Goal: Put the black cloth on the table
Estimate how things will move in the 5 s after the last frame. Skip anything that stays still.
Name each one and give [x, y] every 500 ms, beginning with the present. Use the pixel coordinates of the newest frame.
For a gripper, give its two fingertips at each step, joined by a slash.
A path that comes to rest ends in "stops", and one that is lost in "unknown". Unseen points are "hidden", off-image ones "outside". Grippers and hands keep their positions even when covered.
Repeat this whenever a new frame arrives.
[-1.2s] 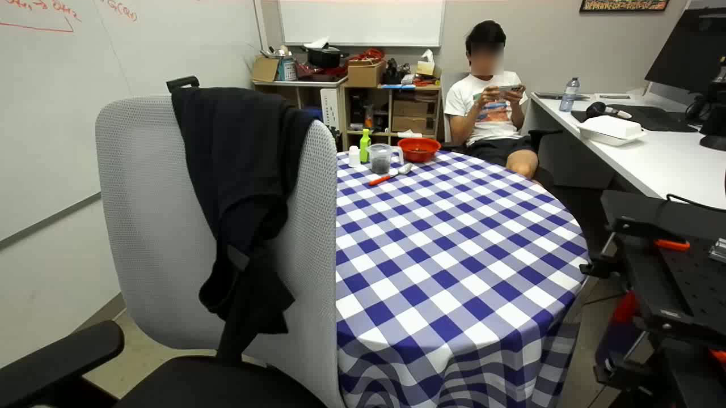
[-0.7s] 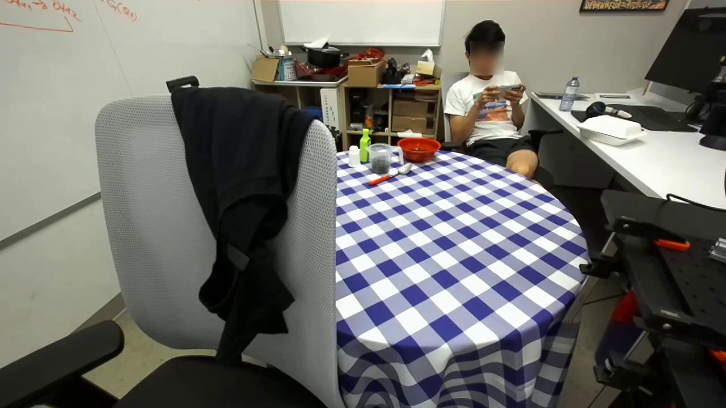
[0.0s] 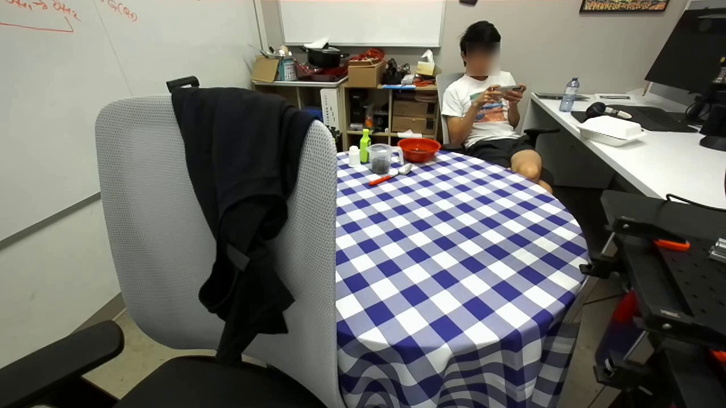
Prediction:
black cloth: [245, 195] [245, 195] [245, 195] [245, 195] [245, 195] [245, 195] [245, 195] [245, 195] [248, 187] [263, 159] [309, 131]
gripper: [466, 5]/outside [390, 49]/outside [333, 58]/[289, 0] [311, 78]/[263, 37] [327, 119]/[280, 94] [318, 144]/[270, 123] [279, 148]/[239, 128] [249, 139]/[237, 132] [267, 88]/[265, 87] [306, 3]/[305, 2] outside

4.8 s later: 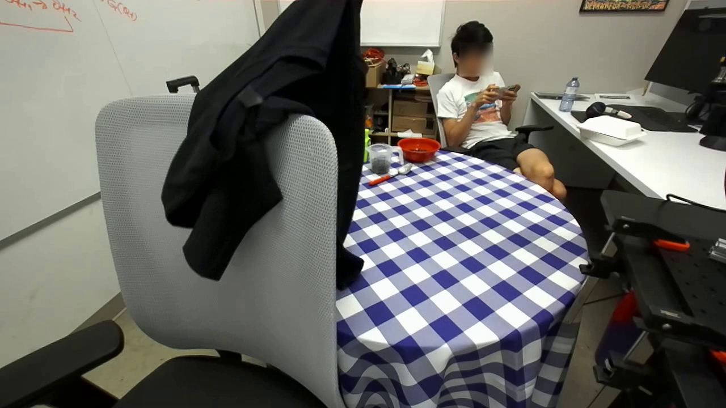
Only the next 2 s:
black cloth: [284, 134] [350, 130] [445, 181] [448, 199] [441, 215]

